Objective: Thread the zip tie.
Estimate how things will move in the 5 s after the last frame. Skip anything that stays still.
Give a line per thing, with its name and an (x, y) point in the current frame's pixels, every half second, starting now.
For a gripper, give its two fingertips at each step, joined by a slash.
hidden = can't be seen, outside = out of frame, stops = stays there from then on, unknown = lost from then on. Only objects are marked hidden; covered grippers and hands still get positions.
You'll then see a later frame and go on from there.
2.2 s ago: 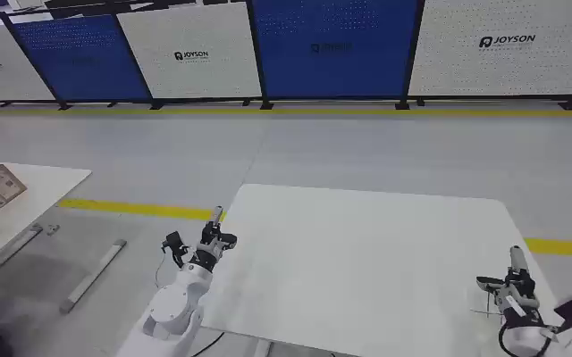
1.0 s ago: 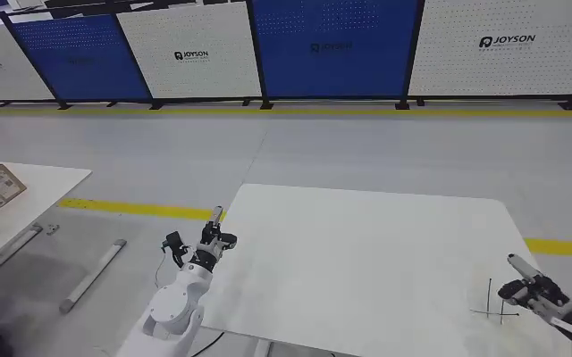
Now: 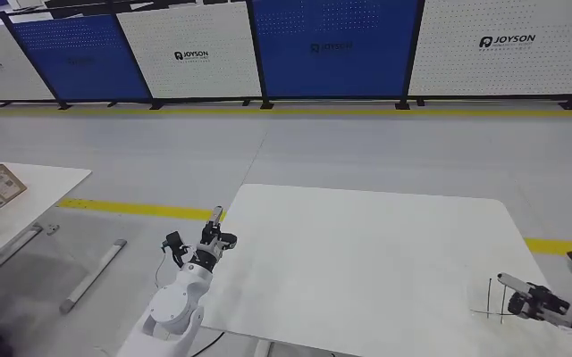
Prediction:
robot's right gripper: (500, 276)/(509, 300) (504, 296)/(525, 314) (504, 296)/(525, 314) (513, 294)/(545, 315) (515, 292)/(546, 310) (487, 298)/(528, 316) (488, 301)/(527, 320) (506, 294)/(535, 327) (505, 294)/(536, 325) (505, 297)/(555, 331) (502, 293)/(554, 330)

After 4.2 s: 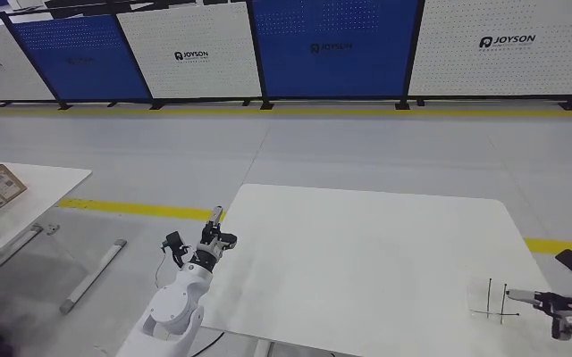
black zip tie: (494, 313) (494, 313) (494, 313) (494, 313) (495, 313) (497, 313) (500, 313) (501, 313) (503, 311) (502, 301) (488, 296)
robot's right gripper: (508, 292)/(552, 328) (505, 297)/(555, 331) (504, 296)/(550, 330) (512, 303)/(532, 316) (512, 307)/(524, 314) (512, 309)/(523, 315) (517, 311)/(518, 311) (522, 310)/(522, 310) (528, 309)/(528, 310) (527, 307)/(527, 308) (500, 293)/(500, 293)

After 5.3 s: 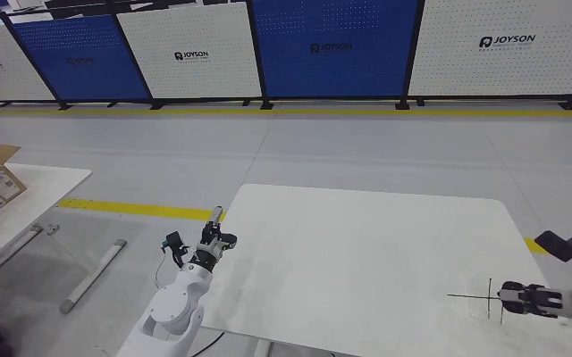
black zip tie: (476, 297) (444, 297) (412, 296) (410, 296) (398, 301) (396, 295) (408, 267) (397, 269) (391, 269) (386, 260) (381, 253)
robot's right gripper: (498, 295)/(498, 295) (474, 289)/(474, 289) (428, 290)/(428, 290) (424, 290)/(424, 290) (411, 296)/(411, 296) (410, 290)/(410, 290) (423, 265)/(423, 265) (416, 269)/(416, 269) (407, 266)/(407, 266) (400, 263)/(400, 263) (398, 250)/(398, 250)

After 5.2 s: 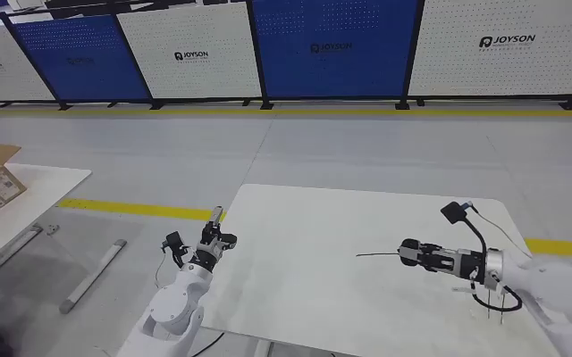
black zip tie: (381, 253) (372, 240) (368, 239) (364, 238) (359, 236) (355, 233) (357, 236) (357, 236) (357, 231) (343, 233) (330, 242)
robot's left gripper: (230, 233)/(219, 203) (230, 233)/(219, 203) (230, 233)/(219, 203) (230, 233)/(219, 203) (230, 233)/(219, 203) (230, 233)/(219, 203) (232, 233)/(222, 203) (270, 266)/(273, 231) (277, 270)/(275, 230) (291, 282)/(290, 240) (296, 275)/(285, 228)
robot's right gripper: (397, 250)/(397, 250) (388, 236)/(388, 236) (387, 229)/(387, 229) (373, 233)/(373, 233) (374, 232)/(374, 232) (368, 232)/(368, 231) (368, 232)/(368, 231) (368, 232)/(368, 231) (367, 228)/(367, 227) (350, 231)/(350, 230) (341, 238)/(341, 237)

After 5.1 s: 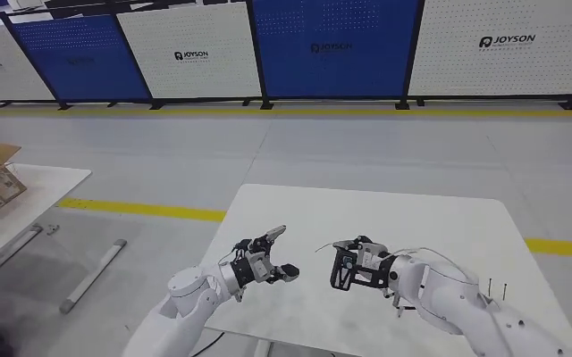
black zip tie: (328, 245) (322, 248) (322, 248) (320, 247) (319, 246) (319, 246) (319, 246) (319, 246) (316, 245) (316, 247) (311, 244)
robot's left gripper: (298, 268)/(283, 221) (302, 262)/(287, 215) (311, 259)/(293, 212) (311, 259)/(293, 212) (322, 279)/(308, 229) (324, 268)/(305, 222) (321, 255)/(312, 233) (323, 249)/(316, 228) (318, 239)/(318, 239) (320, 242)/(320, 242) (311, 233)/(311, 233)
robot's right gripper: (336, 242)/(336, 241) (329, 246)/(329, 245) (329, 246)/(329, 245) (325, 244)/(326, 244) (325, 244)/(326, 244) (325, 244)/(326, 244) (325, 244)/(326, 244) (325, 244)/(326, 244) (325, 244)/(326, 244) (325, 247)/(326, 246) (334, 270)/(350, 218)

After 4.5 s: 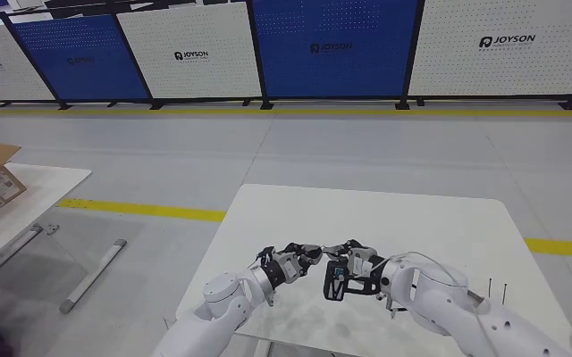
black zip tie: (316, 247) (311, 244) (307, 241) (302, 240) (298, 240) (298, 240) (298, 240) (310, 245) (325, 252) (324, 247) (325, 252)
robot's left gripper: (320, 242)/(320, 242) (311, 233)/(311, 233) (307, 234)/(307, 233) (299, 229)/(299, 228) (299, 233)/(299, 233) (299, 233)/(299, 233) (299, 233)/(299, 233) (315, 241)/(315, 240) (327, 247)/(327, 247) (325, 240)/(325, 240) (327, 245)/(327, 244)
robot's right gripper: (325, 247)/(326, 246) (334, 270)/(350, 218) (342, 279)/(367, 228) (335, 275)/(361, 236) (341, 257)/(358, 243) (350, 262)/(364, 256) (355, 256)/(364, 262) (358, 259)/(363, 268) (360, 259)/(362, 274) (347, 258)/(354, 273) (346, 257)/(353, 271)

